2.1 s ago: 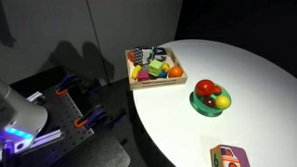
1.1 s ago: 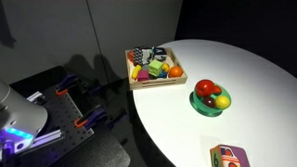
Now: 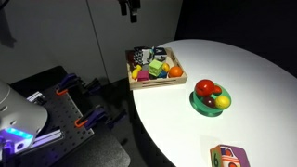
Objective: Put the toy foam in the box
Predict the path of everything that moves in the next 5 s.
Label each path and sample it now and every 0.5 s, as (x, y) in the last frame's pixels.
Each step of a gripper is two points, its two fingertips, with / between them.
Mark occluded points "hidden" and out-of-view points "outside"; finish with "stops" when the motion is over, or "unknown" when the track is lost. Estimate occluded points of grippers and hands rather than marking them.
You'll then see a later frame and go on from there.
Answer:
gripper: (133, 23)/(125, 16) (148, 36)/(140, 27) (165, 54)/(158, 43) (178, 79)/(172, 66) (187, 96)/(181, 81) (187, 96)/(181, 82) (187, 98)/(181, 84) (194, 113)/(188, 97) (201, 131)/(197, 111) (213, 141)/(210, 120) (226, 155)/(224, 131)

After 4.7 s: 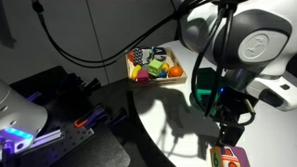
colorful foam toy cube: (230, 160) (230, 160) (230, 160) (230, 160) (230, 160) (230, 162) (231, 164) (233, 164) (244, 158) (247, 142) (243, 121)
gripper: (218, 146)/(215, 123) (227, 158)/(227, 134) (229, 164)/(230, 139) (232, 163)/(233, 139) outside/(231, 143) outside/(230, 147) outside/(231, 155) outside/(230, 157) (243, 164)/(241, 153) (251, 142)/(247, 132) (246, 120)/(242, 112)

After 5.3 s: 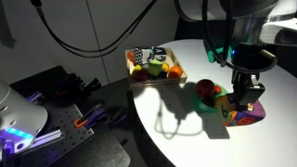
colorful foam toy cube: (240, 110) (221, 93) (206, 79) (198, 74) (196, 70) (195, 66) (193, 62) (187, 52) (180, 42) (173, 41) (168, 42)
gripper: (239, 110)/(236, 102) (220, 92)/(218, 85) (204, 79)/(202, 72) (196, 74)/(195, 67) (195, 75)/(194, 68) (195, 75)/(193, 68) (192, 63)/(190, 56) (185, 47)/(183, 42) (180, 40)/(178, 36) (170, 37)/(168, 33) (167, 41)/(165, 37)

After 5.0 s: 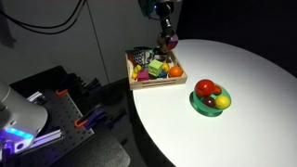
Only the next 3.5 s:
colorful foam toy cube: (168, 42) (167, 47) (166, 51) (168, 58) (171, 58) stops
gripper: (167, 41)/(165, 37) (166, 46)/(165, 42) (165, 48)/(163, 41) (164, 36)/(160, 26) (160, 22)/(155, 12) (155, 20)/(150, 10) (163, 9)/(154, 0) (164, 4)/outside

